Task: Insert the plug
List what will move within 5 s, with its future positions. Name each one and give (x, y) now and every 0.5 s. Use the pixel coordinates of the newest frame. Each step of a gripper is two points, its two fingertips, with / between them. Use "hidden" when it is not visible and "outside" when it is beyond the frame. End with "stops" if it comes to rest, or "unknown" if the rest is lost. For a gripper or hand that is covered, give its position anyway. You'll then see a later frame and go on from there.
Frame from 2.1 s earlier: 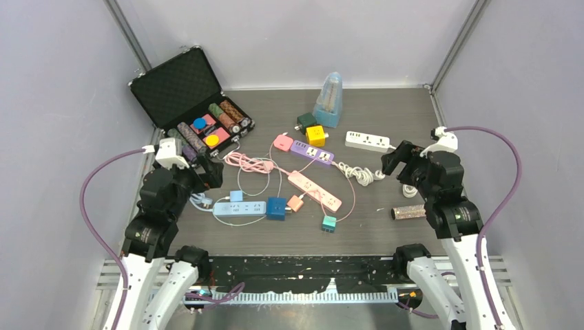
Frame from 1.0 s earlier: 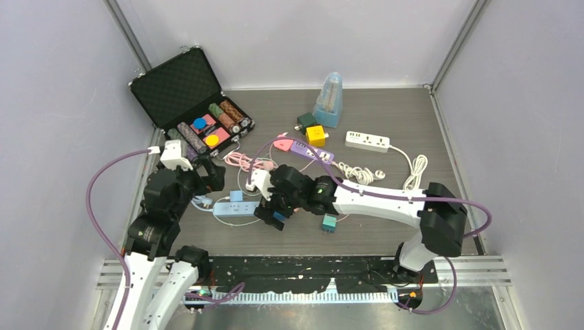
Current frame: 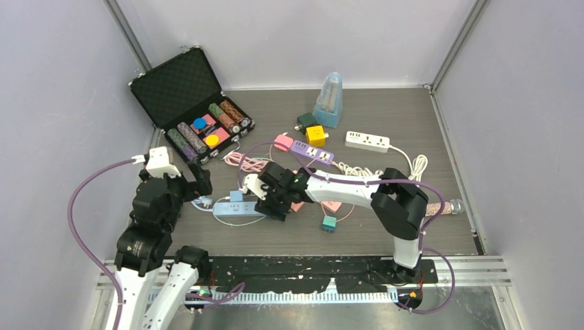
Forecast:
blue cube plug adapter: (276, 209) (275, 190) (282, 191) (273, 191) (265, 193) (254, 195) (244, 201) (249, 202) stops
robot's left gripper: (176, 175)/(208, 169) (194, 170)/(222, 170) (233, 166)/(250, 171) (253, 178)/(269, 178) (256, 185)/(269, 184) (249, 190)/(262, 189) (238, 195)/(253, 193) (243, 196)/(259, 195) (245, 193)/(261, 191) (247, 201)/(263, 199) (247, 196)/(264, 195)
robot's right gripper: (274, 216)/(279, 199) (276, 182)/(285, 165) (282, 202)/(285, 181) (269, 201)/(272, 180) (259, 200)/(263, 178) (259, 204)/(266, 178) (284, 191)/(300, 177) (296, 189)/(314, 180) (297, 188)/(315, 180) stops

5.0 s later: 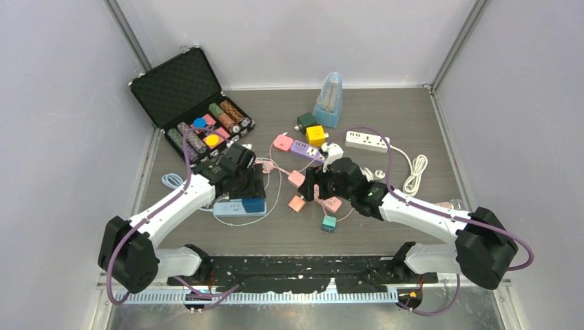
robot's right gripper: (300, 189)/(318, 183) (300, 189)/(318, 183) (300, 189)/(319, 184) (301, 190)/(319, 185) (300, 193)/(317, 188) (299, 194)/(317, 188) (299, 194)/(317, 188) (299, 196)/(317, 191) (295, 199)/(312, 193) stops

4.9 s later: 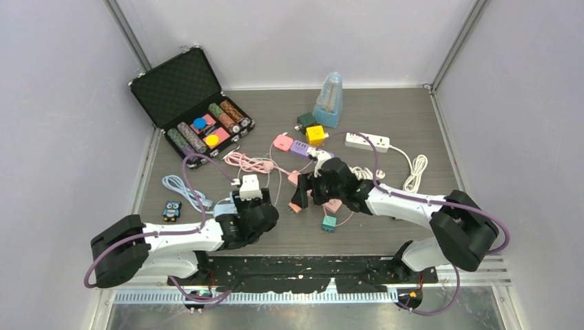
yellow cube plug adapter: (316, 136) (316, 136) (316, 136) (316, 136) (316, 136) (316, 136) (297, 148) (277, 162) (267, 173) (264, 178) (264, 183)
robot's left gripper: (250, 198)/(266, 197) (236, 192)/(263, 189) (234, 188)/(257, 182) (235, 186)/(257, 180) (236, 183)/(259, 177) (236, 183)/(259, 177) (234, 173)/(258, 170) (240, 157)/(260, 152) (248, 165)/(267, 159) (261, 184)/(272, 170) (261, 186)/(270, 169)
robot's right gripper: (293, 200)/(310, 194) (294, 192)/(312, 186) (307, 174)/(327, 171) (325, 153)/(349, 153) (308, 137)/(327, 134) (309, 139)/(324, 136) (300, 131)/(315, 127) (280, 165)/(286, 156) (272, 180)/(273, 167) (267, 187)/(270, 170) (269, 188)/(272, 170)

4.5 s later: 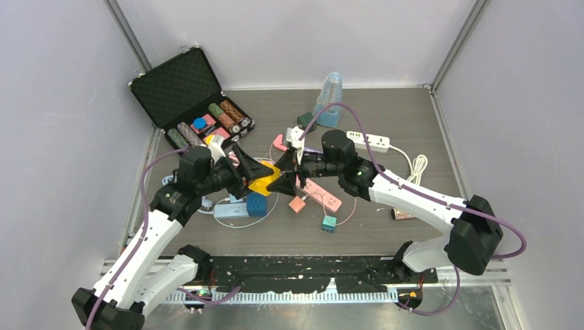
yellow cube plug adapter: (264, 179) (264, 183) (265, 188) (262, 192) (255, 191) (252, 191) (251, 192) (253, 191) (271, 177) (289, 163) (309, 148)
robot's left gripper: (261, 184)/(272, 170) (261, 186)/(270, 169) (265, 185)/(271, 172) (261, 189)/(268, 175) (251, 190)/(257, 174) (251, 193)/(256, 176) (252, 195)/(257, 178) (253, 196)/(258, 178) (252, 198)/(258, 178) (239, 196)/(249, 169) (232, 192)/(246, 169)
robot's right gripper: (268, 187)/(270, 170) (269, 188)/(272, 171) (268, 194)/(271, 178) (271, 187)/(279, 164) (260, 200)/(270, 168) (254, 202)/(265, 171) (252, 203)/(262, 174) (252, 202)/(262, 175) (254, 200)/(261, 179) (268, 184)/(279, 165) (311, 153)/(328, 145)

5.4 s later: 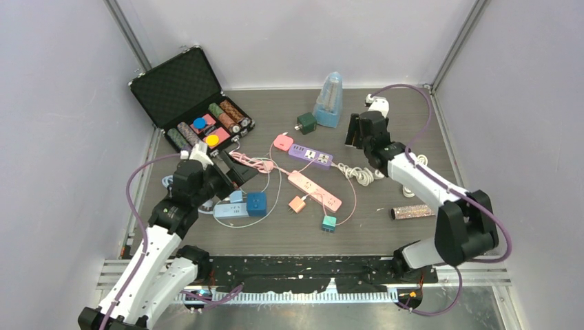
white power strip: (368, 141) (368, 141) (368, 141) (366, 143) (365, 144) (364, 145) (364, 145) (364, 145) (362, 145) (360, 144) (356, 144)
robot's right gripper: (351, 134)/(369, 136) (361, 128)/(378, 132) (363, 131)/(380, 134) (362, 133)/(379, 136) (359, 136)/(376, 140) (356, 126)/(381, 130) (356, 127)/(381, 130) (359, 136)/(379, 138) (358, 139)/(374, 141) (352, 139)/(369, 141) (342, 131)/(367, 132)

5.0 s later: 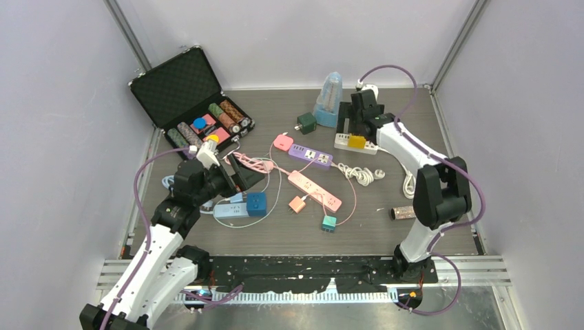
dark green cube plug adapter: (307, 123) (307, 123) (307, 123) (307, 124) (305, 125) (280, 127) (271, 146) (266, 156) (264, 163) (263, 169) (259, 177)
robot's left gripper: (245, 181)/(262, 174) (241, 182)/(260, 175) (240, 181)/(260, 174) (240, 181)/(260, 173) (239, 180)/(259, 172) (240, 171)/(258, 168) (234, 155)/(250, 158) (247, 155)/(251, 150) (255, 152)/(255, 146) (239, 150)/(254, 155) (254, 167)/(263, 170)
robot's right gripper: (342, 128)/(368, 130) (308, 117)/(331, 110) (301, 123)/(321, 113) (301, 128)/(317, 120) (303, 132)/(316, 125) (280, 135)/(293, 121) (272, 159)/(281, 139) (267, 169)/(275, 148) (266, 166)/(273, 143) (261, 171)/(267, 148) (260, 187)/(263, 164)

